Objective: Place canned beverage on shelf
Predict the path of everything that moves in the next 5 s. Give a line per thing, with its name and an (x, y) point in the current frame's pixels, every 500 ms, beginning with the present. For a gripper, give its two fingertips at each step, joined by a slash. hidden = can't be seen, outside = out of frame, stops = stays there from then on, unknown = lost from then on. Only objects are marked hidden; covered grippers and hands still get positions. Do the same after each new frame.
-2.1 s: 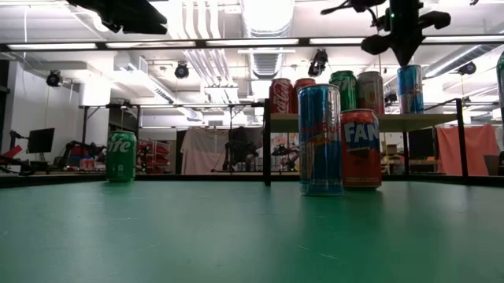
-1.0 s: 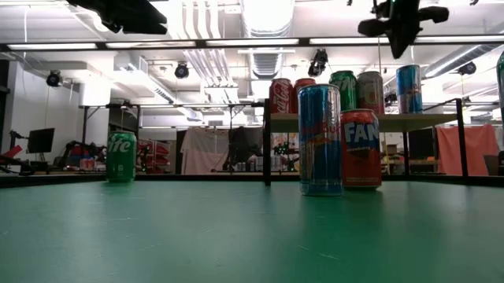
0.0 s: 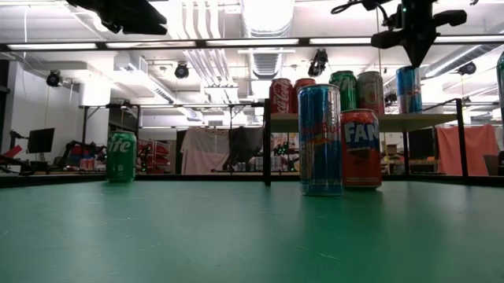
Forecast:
robot's left gripper: (165, 31)/(166, 23) (165, 31)/(166, 23) (168, 35)/(169, 28) (171, 36)/(172, 31) (171, 36)/(172, 30) (172, 34)/(174, 26) (172, 35)/(174, 25) (174, 51)/(180, 38) (188, 67)/(194, 46) (224, 63)/(231, 40) (217, 74)/(221, 40)
robot's right gripper: (417, 67)/(418, 67) (418, 67)/(418, 66) (417, 71)/(417, 71) (412, 72)/(413, 72) (399, 64)/(400, 64) (389, 53)/(390, 53) (367, 50)/(367, 50) (341, 56)/(342, 56) (311, 51)/(311, 51) (311, 56)/(311, 56) (306, 43)/(306, 44)

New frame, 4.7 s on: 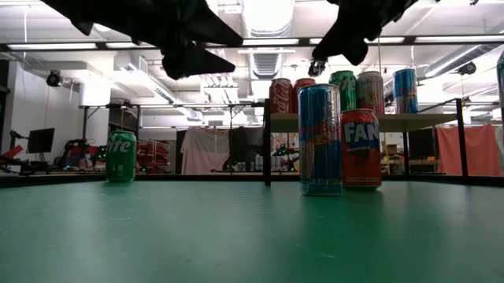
red Fanta can: (361, 150) (361, 150) (361, 150) (361, 150) (361, 150) (361, 150) (361, 150) (360, 150) (358, 149) (352, 122) (326, 81)
robot's left gripper: (232, 66)/(240, 44) (204, 81)/(209, 37) (202, 77)/(209, 28) (206, 73)/(205, 32) (209, 54)/(211, 37) (193, 25)/(202, 26) (193, 24)/(202, 28) (193, 28)/(201, 32) stops
robot's right gripper: (312, 51)/(312, 51) (306, 44)/(306, 44) (306, 55)/(306, 55) (341, 72)/(342, 72) (361, 70)/(362, 71) (350, 66)/(372, 75) (337, 101)/(370, 105) (345, 122)/(375, 119) (340, 130)/(364, 128) (342, 91)/(364, 91) (307, 37)/(328, 46)

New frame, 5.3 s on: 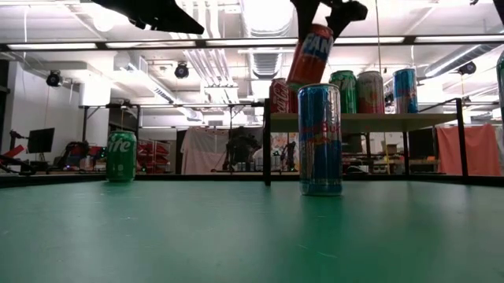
red Fanta can: (311, 57) (318, 74) (318, 81) (318, 85) (314, 88) stops
robot's right gripper: (306, 41)/(326, 50) (313, 60)/(332, 65) (311, 69)/(330, 73) (310, 75)/(329, 78) (306, 76)/(329, 79) (298, 56)/(321, 62) (306, 47)/(312, 50) (314, 62)/(314, 62) (323, 69)/(323, 69) (322, 66)/(322, 66) (319, 56)/(319, 56)

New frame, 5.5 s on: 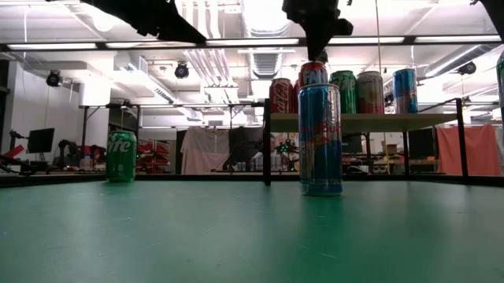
robot's left gripper: (195, 37)/(203, 41) (195, 38)/(203, 42) (195, 38)/(203, 42) (195, 38)/(203, 42) (195, 38)/(203, 42) (194, 38)/(203, 41) (199, 40)/(206, 33) (197, 34)/(200, 6) (208, 48)/(214, 21) (234, 56)/(243, 34) (266, 77)/(280, 61)
robot's right gripper: (314, 61)/(314, 61) (317, 69)/(317, 69) (319, 67)/(319, 67) (322, 76)/(322, 76) (316, 77)/(316, 77) (311, 73)/(311, 73) (286, 34)/(286, 34) (280, 6)/(280, 6) (279, 0)/(279, 0) (282, 9)/(282, 9) (282, 6)/(282, 6)

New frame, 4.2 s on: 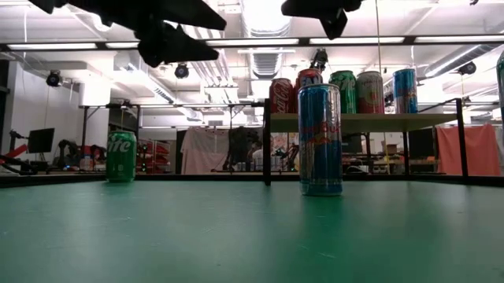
blue and silver Red Bull can: (320, 140) (320, 140) (320, 140) (320, 140) (319, 140) (305, 108) (269, 54) (254, 39) (262, 50) (270, 62) (273, 67)
robot's left gripper: (217, 54)/(223, 29) (246, 60)/(258, 42) (277, 93)/(295, 81) (303, 115)/(326, 108) (309, 115)/(329, 109) (304, 88)/(320, 81) (261, 26)/(272, 18) (244, 12)/outside (255, 41)/(268, 35) (267, 48)/(282, 44) (266, 47)/(282, 44)
robot's right gripper: (280, 7)/(280, 7) (282, 8)/(282, 8) (282, 6)/(282, 6) (282, 6)/(282, 6) (282, 6)/(282, 6) (283, 5)/(283, 5) outside outside outside/(292, 6) outside/(289, 12) (268, 12)/(280, 28)

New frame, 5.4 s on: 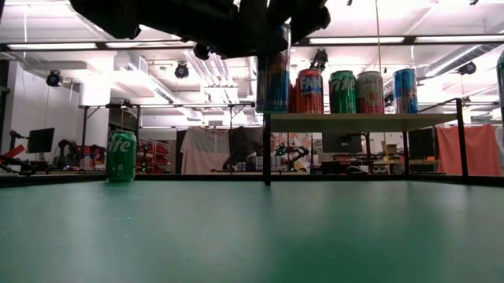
blue and silver Red Bull can: (273, 67) (275, 68) (276, 69) (299, 57) (334, 43) (361, 52) (388, 62) (409, 70) (409, 78) stops
robot's left gripper: (266, 47)/(282, 43) (267, 47)/(282, 43) (266, 47)/(282, 43) (265, 42)/(286, 37) (263, 24)/(283, 18) (256, 10)/(275, 4) outside outside outside stops
robot's right gripper: (264, 37)/(280, 49) (257, 46)/(271, 59) (258, 49)/(269, 58) (276, 38)/(285, 48) (326, 23)/(333, 32) (377, 35)/(386, 42) (396, 56)/(408, 59) (392, 60)/(405, 63) (393, 70)/(409, 72) (393, 71)/(410, 73) (394, 76)/(412, 77)

